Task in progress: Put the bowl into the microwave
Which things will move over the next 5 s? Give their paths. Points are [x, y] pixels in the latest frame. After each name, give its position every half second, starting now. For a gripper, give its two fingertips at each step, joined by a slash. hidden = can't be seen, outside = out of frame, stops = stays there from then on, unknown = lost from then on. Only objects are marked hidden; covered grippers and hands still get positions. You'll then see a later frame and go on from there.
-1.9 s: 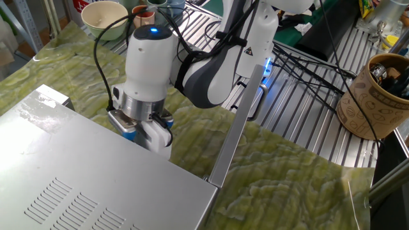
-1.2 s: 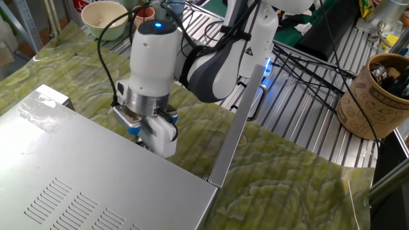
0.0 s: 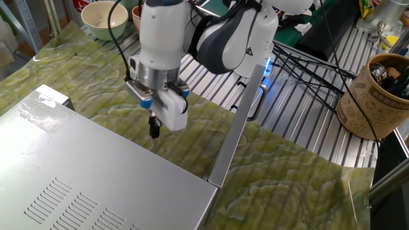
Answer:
gripper: [154, 138]/[154, 138] [164, 129]/[164, 129] [165, 128]/[165, 128] [165, 127]/[165, 127] [174, 119]/[174, 119] [183, 111]/[183, 111] [184, 111]/[184, 111] [199, 101]/[199, 101] [205, 101]/[205, 101] [210, 102]/[210, 102] [211, 102]/[211, 102]

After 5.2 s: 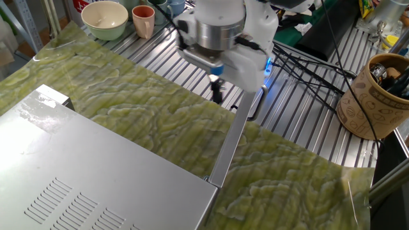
silver microwave door: [235, 130] [235, 130] [235, 130] [235, 130] [235, 130] [235, 130] [232, 129] [223, 127] [203, 125] [192, 125] [172, 130]
gripper: [217, 102]/[217, 102] [234, 106]/[234, 106] [245, 110]/[245, 110] [256, 117]/[256, 117] [260, 120]/[260, 120] [255, 122]/[255, 122] [249, 124]/[249, 124] [237, 126]/[237, 126] [224, 129]/[224, 129] [215, 133]/[215, 133] [190, 129]/[190, 129]

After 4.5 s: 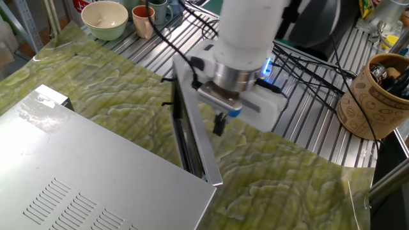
silver microwave door: [192, 125] [172, 130] [152, 135] [144, 137] [144, 137] [144, 137] [144, 137] [144, 137] [143, 138] stops
gripper: [218, 133]/[218, 133] [195, 130]/[195, 130] [181, 128]/[181, 128] [170, 123]/[170, 123] [170, 123]/[170, 123] [171, 123]/[171, 123] [163, 122]/[163, 122] [142, 122]/[142, 122] [133, 119]/[133, 119] [119, 117]/[119, 117] [109, 120]/[109, 120]

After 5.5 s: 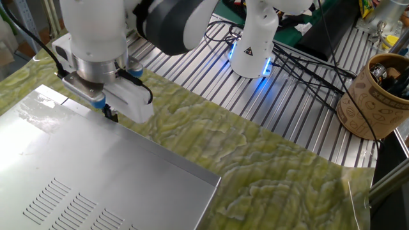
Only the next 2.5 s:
gripper: [112, 123]/[112, 123] [127, 120]/[127, 120] [153, 113]/[153, 113] [162, 109]/[162, 109] [169, 107]/[169, 107] [171, 108]/[171, 108]

